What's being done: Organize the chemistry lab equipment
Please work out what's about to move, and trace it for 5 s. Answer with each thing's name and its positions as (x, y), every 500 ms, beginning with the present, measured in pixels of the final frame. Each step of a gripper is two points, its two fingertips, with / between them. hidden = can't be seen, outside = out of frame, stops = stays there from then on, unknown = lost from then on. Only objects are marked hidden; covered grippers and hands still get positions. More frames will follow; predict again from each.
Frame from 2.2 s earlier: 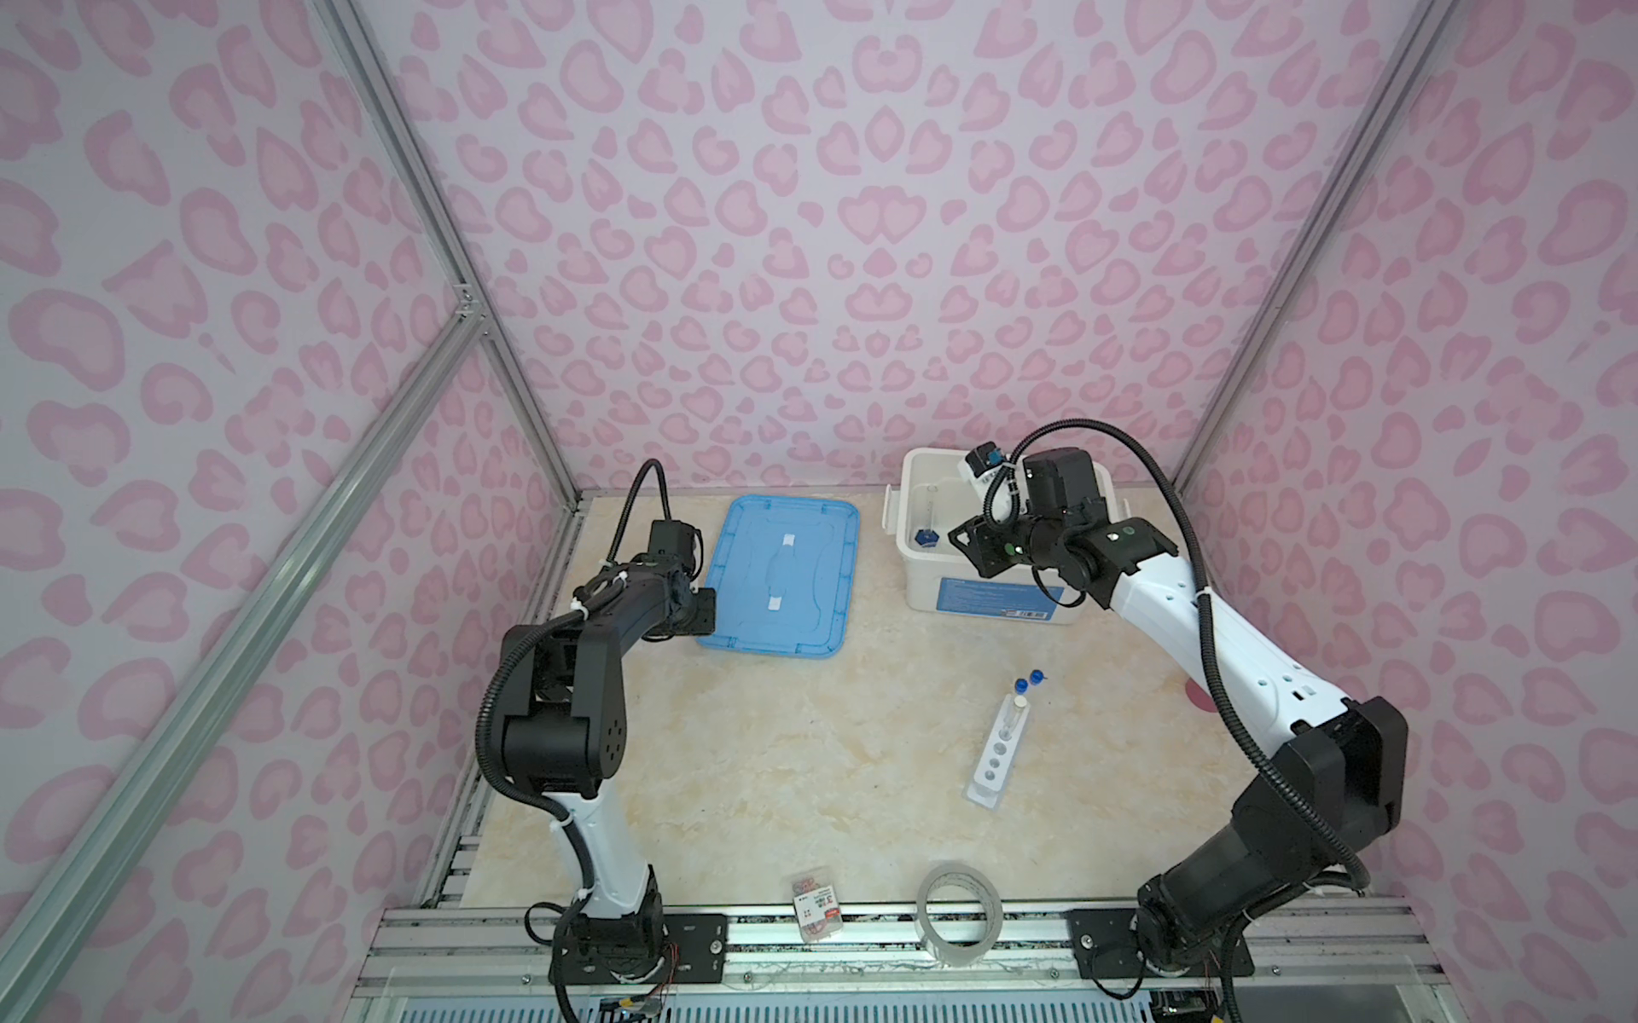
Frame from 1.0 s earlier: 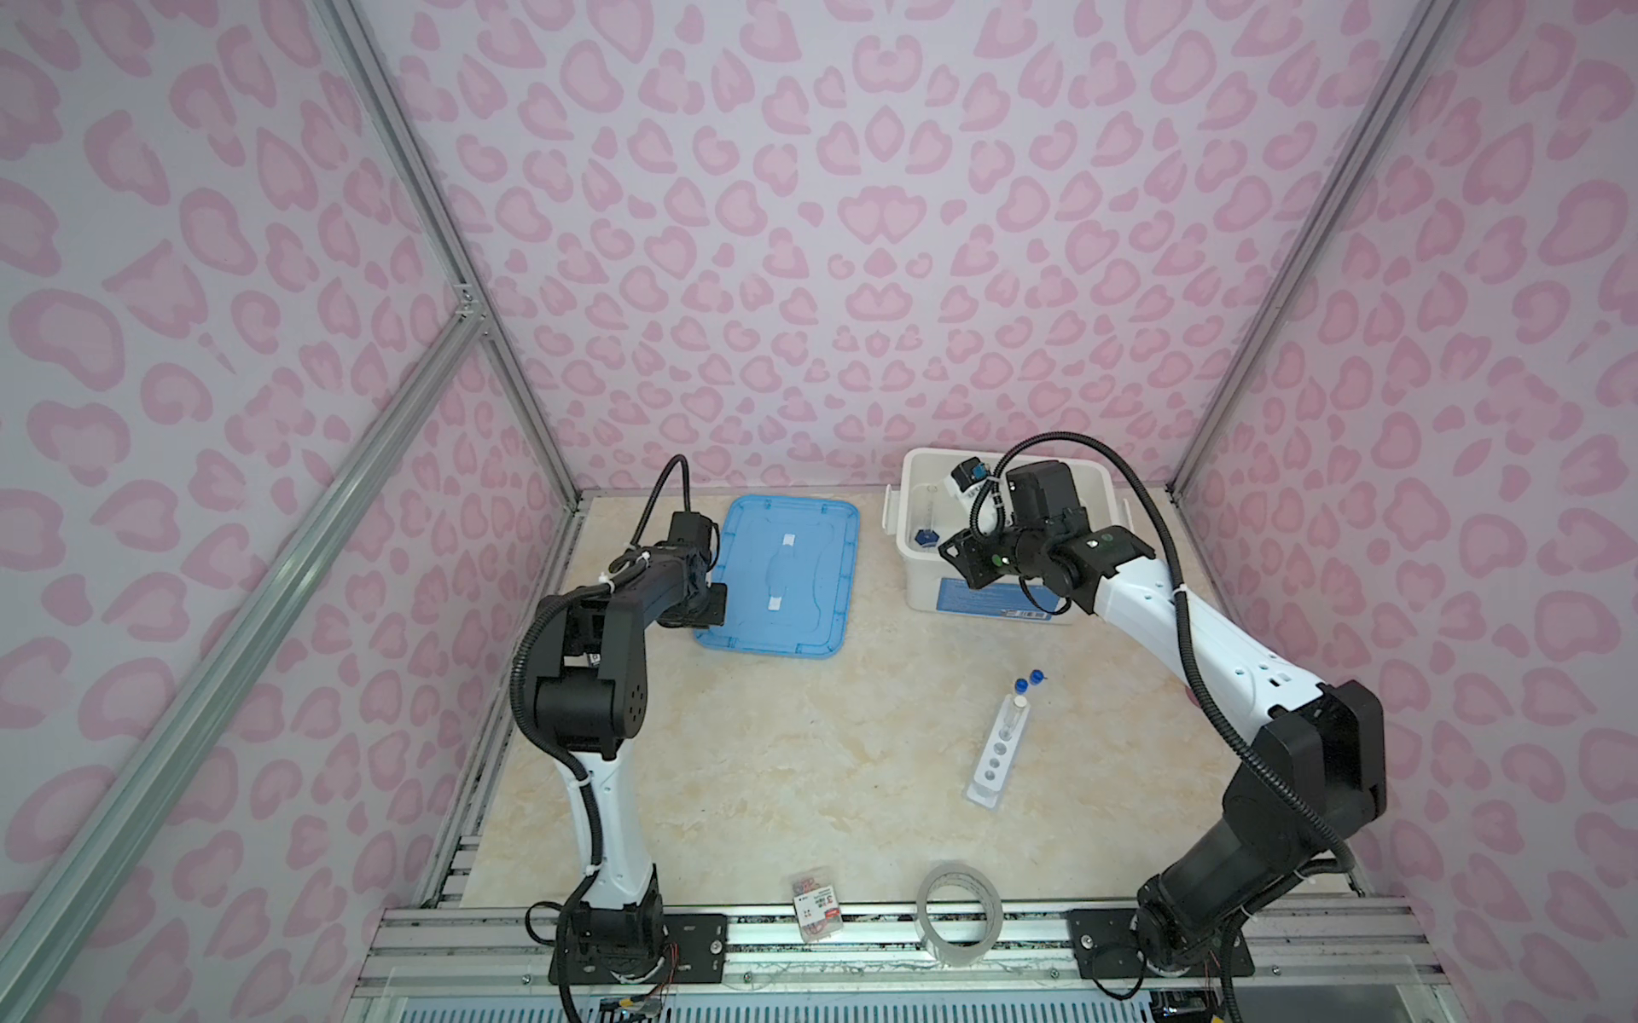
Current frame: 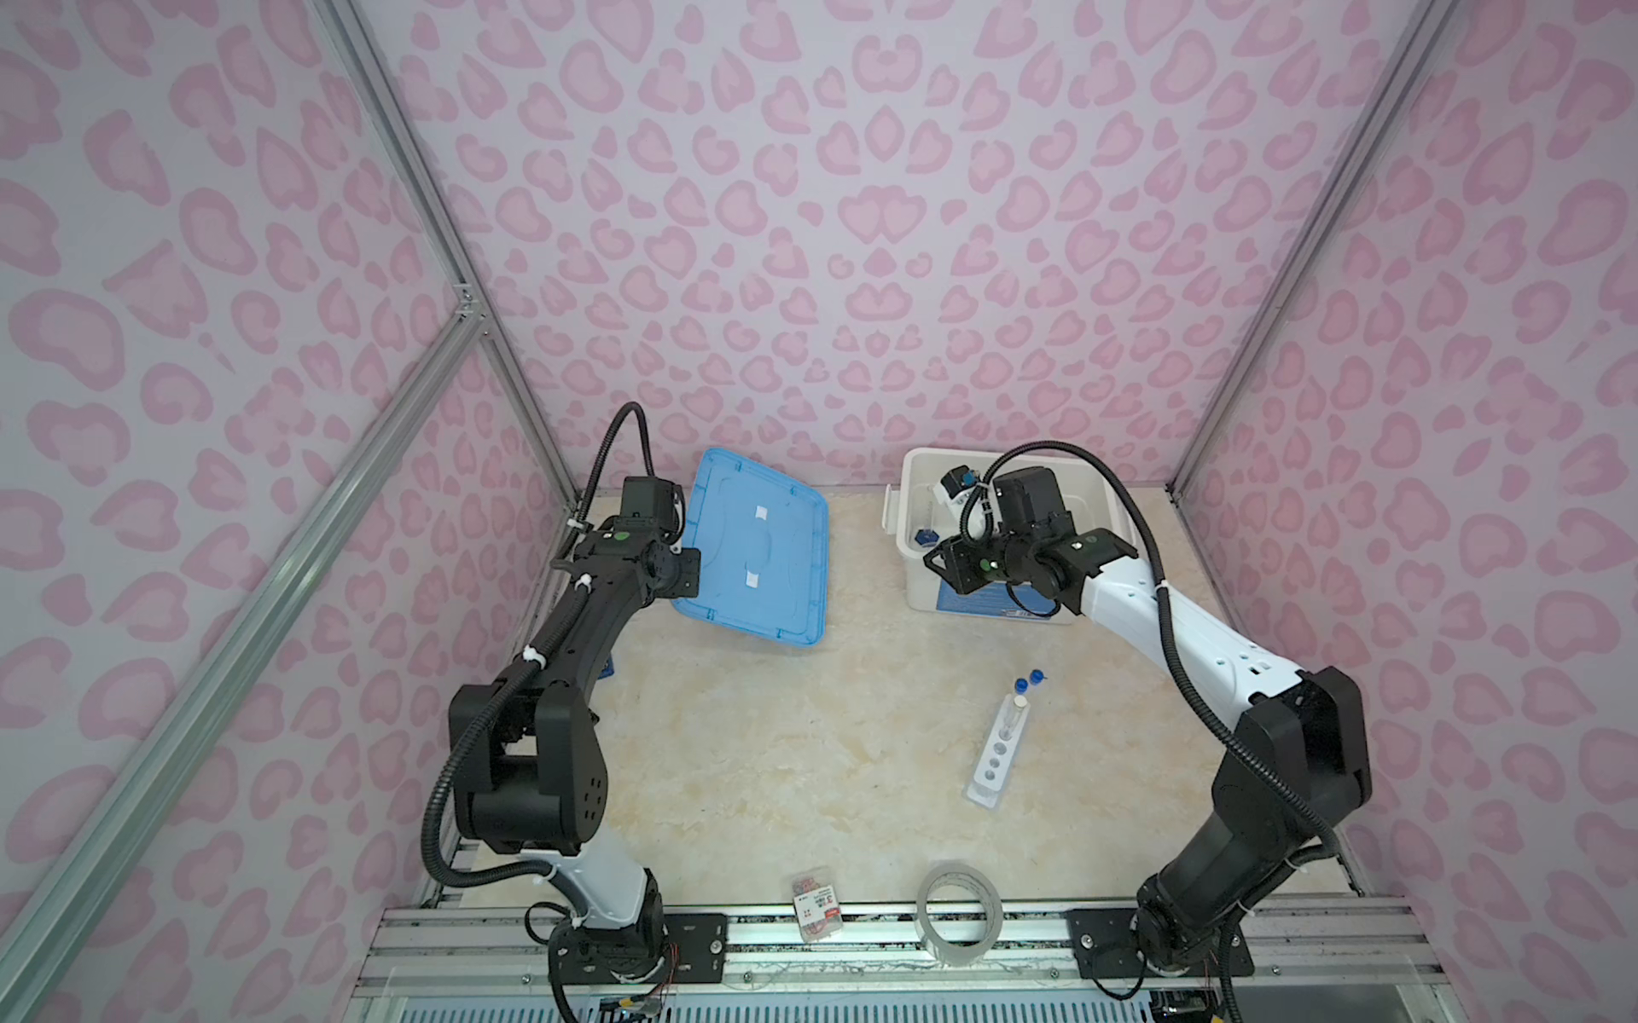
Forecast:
blue plastic lid: (755, 547) (740, 499) (791, 501) (802, 503) (822, 496) (875, 460) (903, 406) (926, 418) (926, 460) stops
robot's left gripper: (672, 576)/(674, 576) (638, 551)/(641, 551) (662, 557)/(665, 557) (676, 573)/(679, 574) (682, 566)/(689, 567) (667, 545)/(704, 549) (696, 467)/(733, 457) (753, 428)/(775, 403) (788, 415)/(806, 388) (809, 422)/(825, 397) (823, 418)/(833, 403)
robot's right gripper: (925, 561)/(939, 555) (882, 563)/(905, 551) (867, 551)/(882, 536) (858, 549)/(864, 539) (867, 537)/(869, 535) (900, 493)/(906, 490) (976, 470)/(985, 464) (977, 486)/(984, 480) (960, 500)/(965, 493) (949, 504)/(954, 497) (935, 518)/(944, 501)

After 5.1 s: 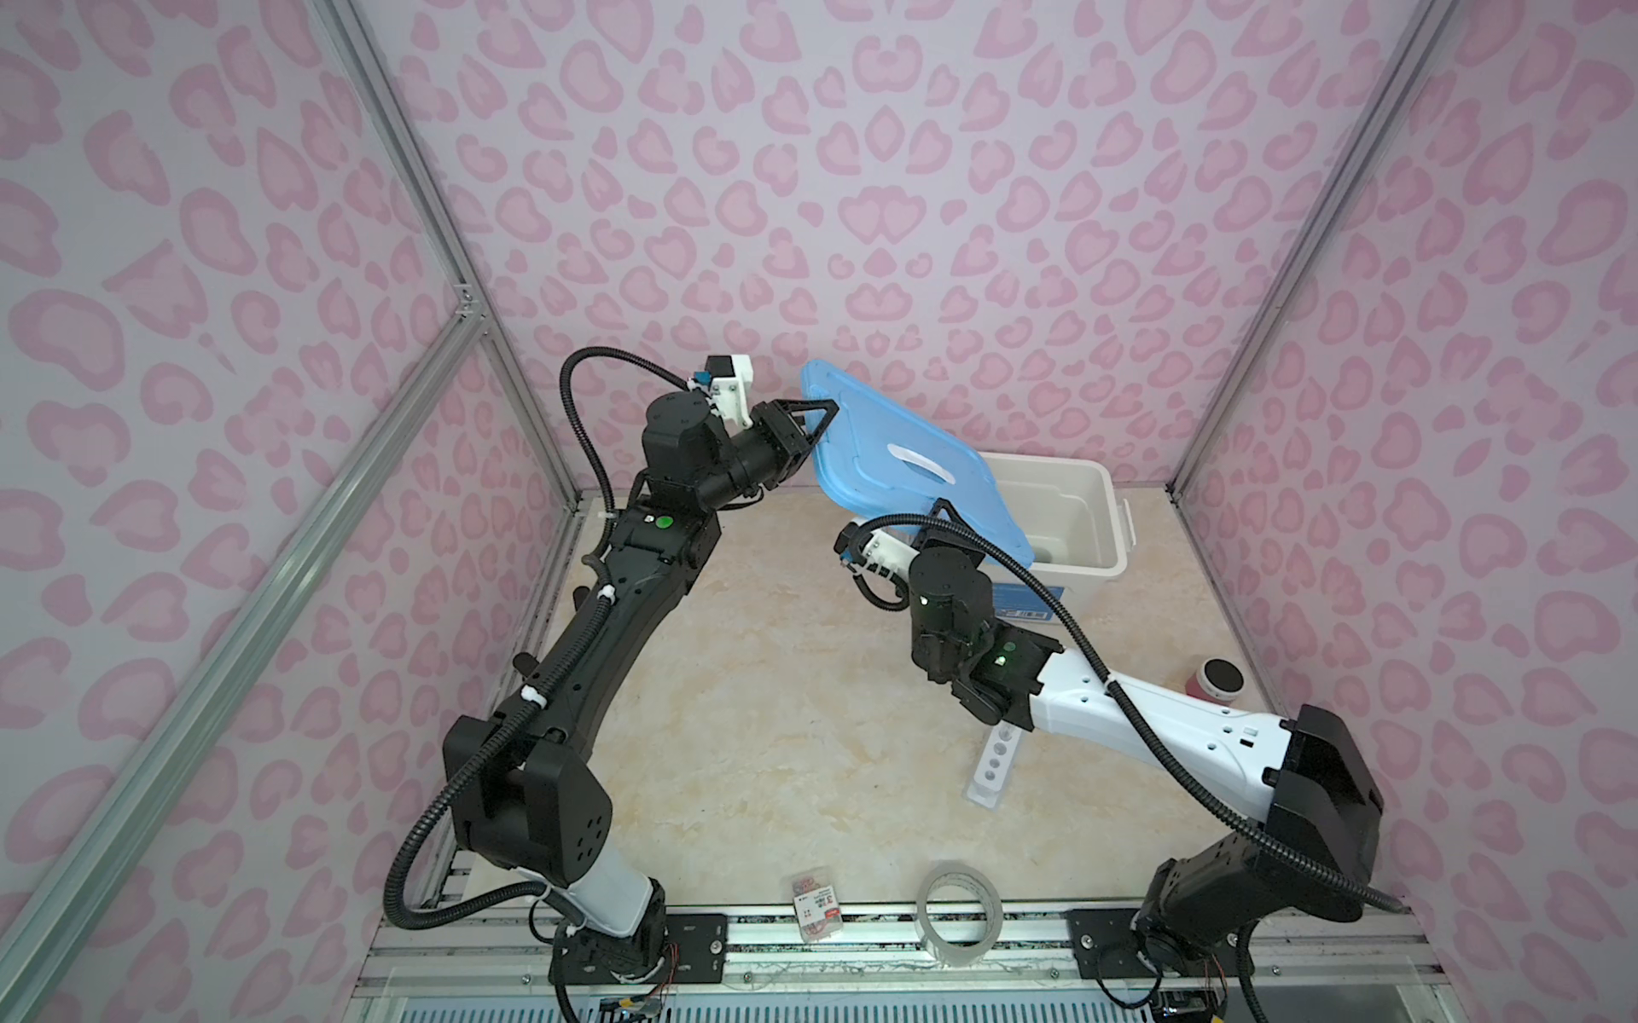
blue plastic lid: (916, 465) (911, 435) (907, 423) (929, 407) (956, 406) (968, 424) (977, 445) (982, 463) (987, 477) (991, 481) (999, 489)
robot's left gripper: (827, 416)/(834, 405) (831, 407)/(834, 402) (835, 388)/(837, 384) (837, 369)/(838, 366) (861, 370)/(861, 366) (881, 380)/(881, 376) (886, 413)/(887, 407) (892, 446)/(896, 439) (895, 467)/(903, 457) (900, 474)/(913, 463) (905, 482)/(919, 470)
robot's right gripper: (930, 523)/(943, 502) (928, 534)/(946, 508) (975, 538)/(1004, 512) (1079, 496)/(1121, 492) (1048, 478)/(1071, 476) (1054, 481)/(1073, 481) (1067, 491)/(1087, 494) (1074, 500)/(1090, 504) (1081, 504)/(1097, 510) (1090, 501)/(1106, 507) (1095, 508)/(1111, 514)

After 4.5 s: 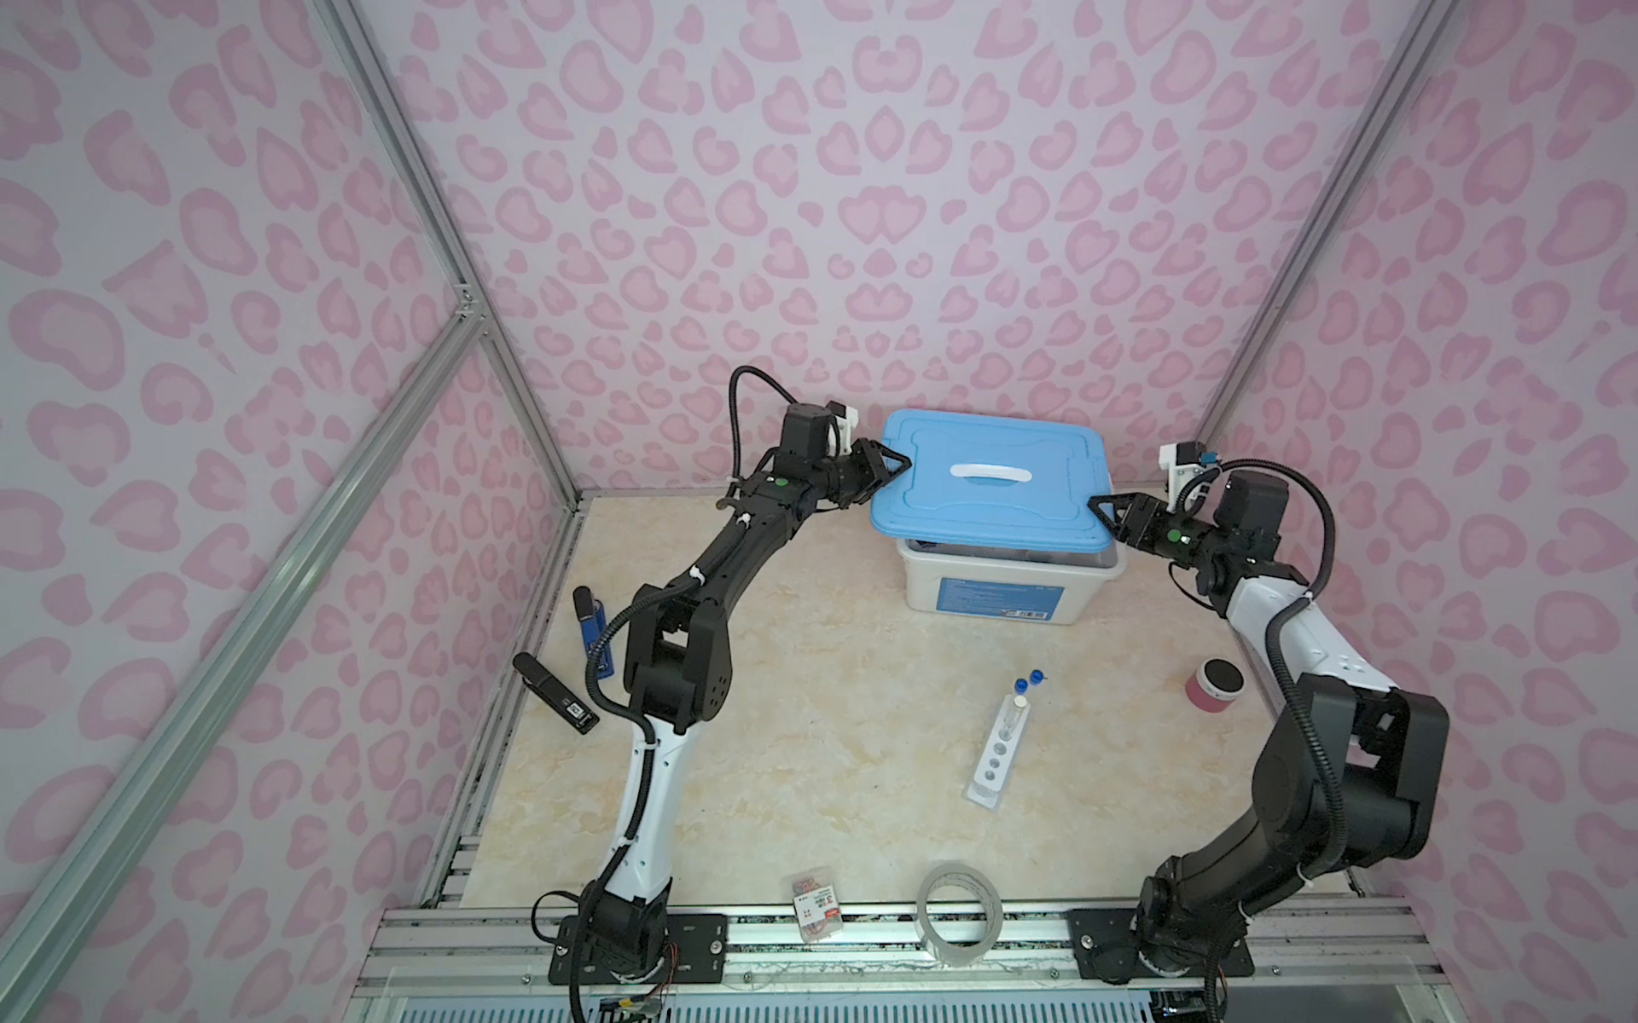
blue plastic lid: (990, 481) (998, 488) (1003, 494) (1008, 494) (1011, 494) (1011, 494) (1011, 496) (1013, 498) (1010, 502) stops
robot's left gripper: (899, 474)/(912, 462) (905, 481)/(919, 470) (912, 485)/(926, 474) stops

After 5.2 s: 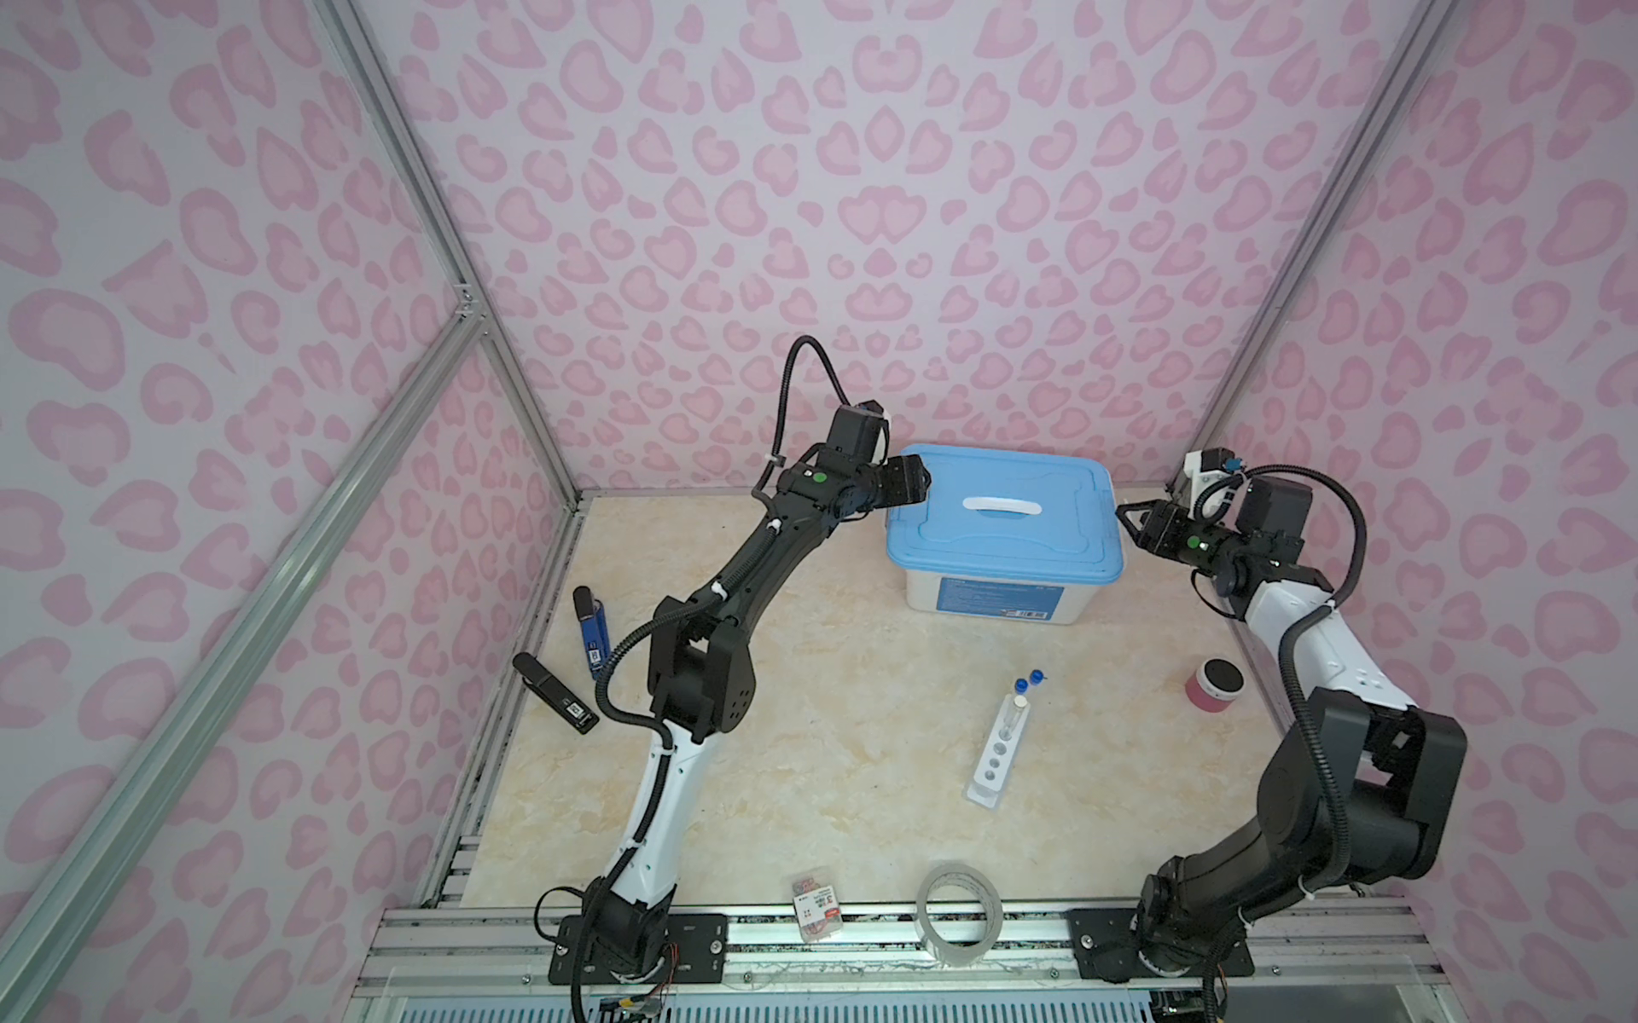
robot's left gripper: (888, 484)/(929, 477) (870, 501)/(910, 494) (865, 498)/(904, 491) (866, 498)/(905, 490) (870, 485)/(908, 477) (868, 481)/(906, 472) (869, 482)/(906, 472) (871, 482)/(907, 473) (881, 497)/(919, 492) (900, 496)/(942, 500) (932, 477)/(976, 485)

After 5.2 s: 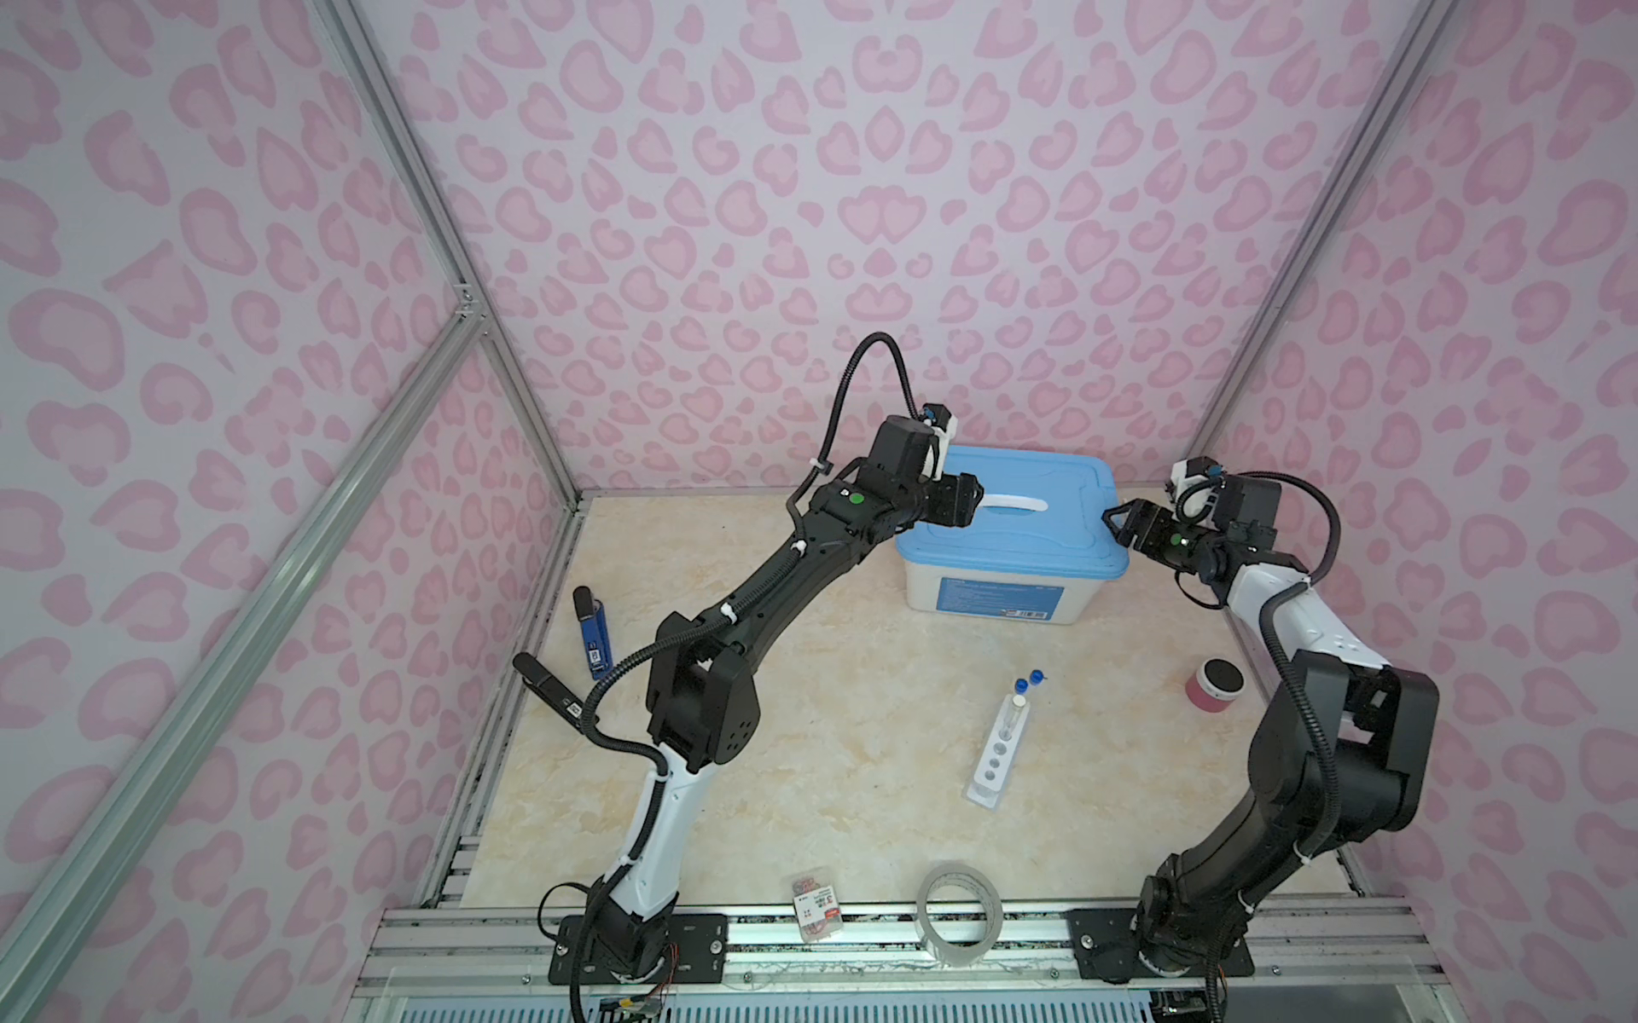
robot's right gripper: (1106, 515)/(1142, 532) (1103, 518)/(1137, 535) (1102, 520)/(1132, 536) (1103, 520)/(1128, 534) (1109, 516)/(1128, 527) (1106, 515)/(1125, 523) (1102, 515)/(1121, 522) (1102, 515)/(1121, 520) (1102, 515)/(1120, 520) (1104, 510)/(1122, 514) (1101, 502)/(1121, 504)

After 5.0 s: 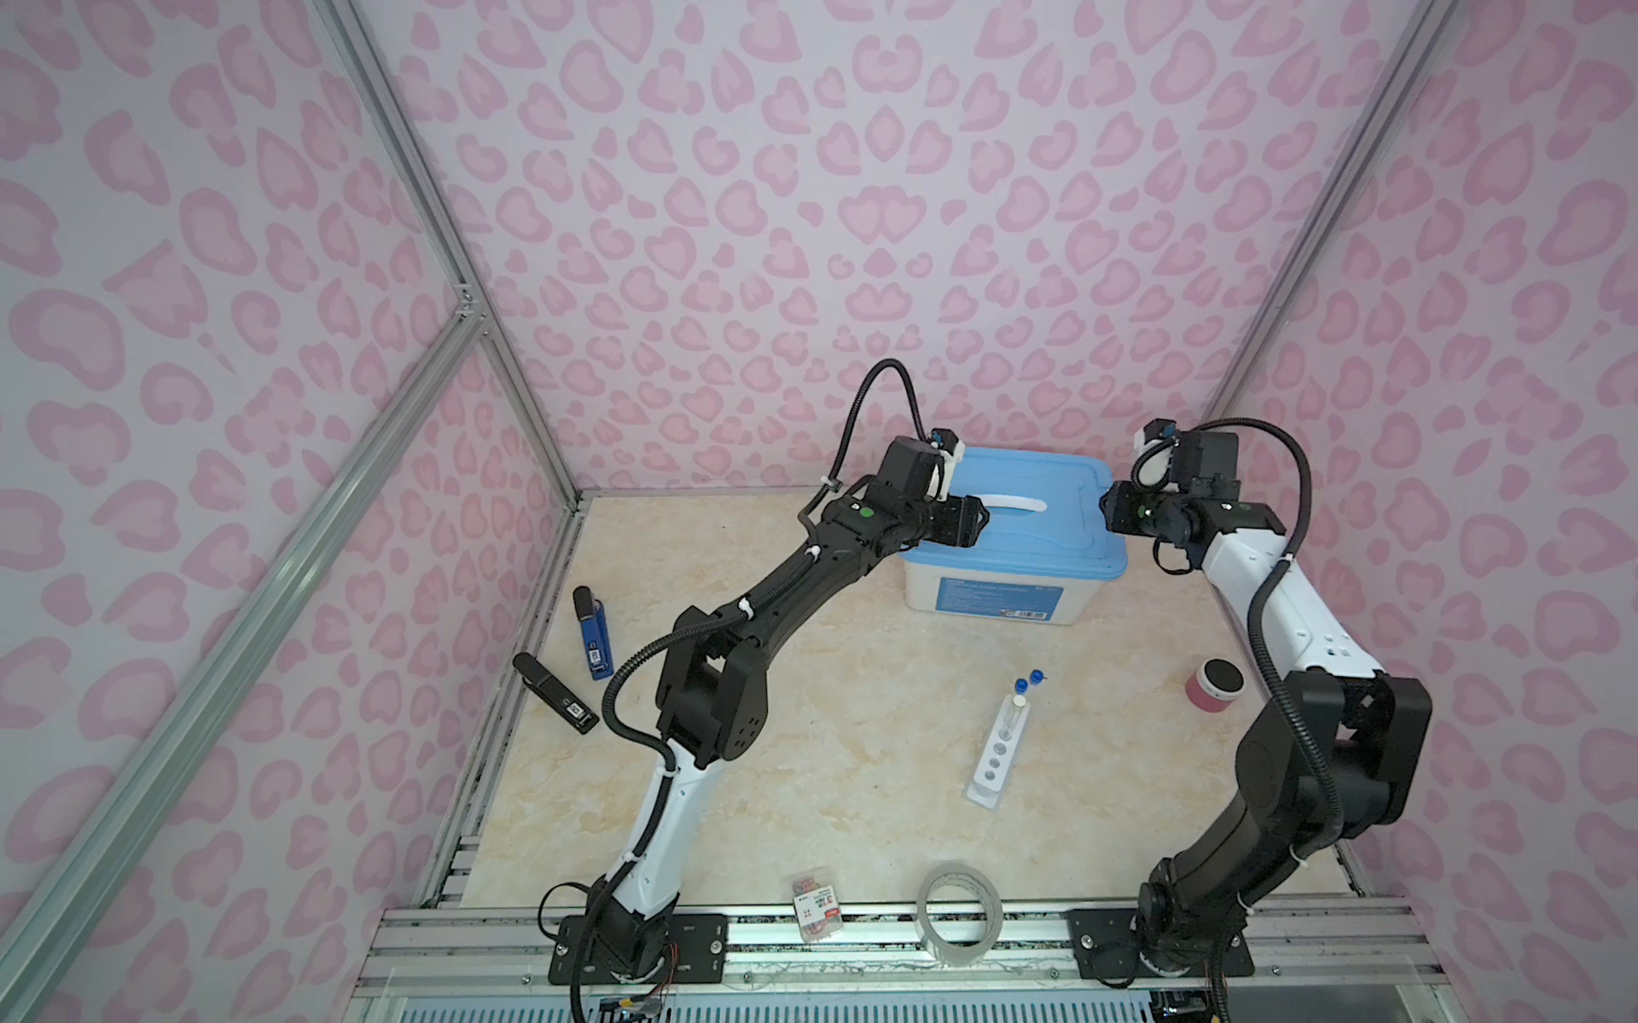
robot's left gripper: (949, 508)/(989, 516) (899, 469)/(944, 477) (812, 494)/(855, 490) (831, 509)/(864, 498) (854, 516)/(882, 502) (871, 518)/(894, 502) (890, 522)/(910, 506) stops
robot's right gripper: (1100, 502)/(1120, 504) (1046, 496)/(1068, 494) (956, 499)/(976, 492) (932, 510)/(951, 501) stops

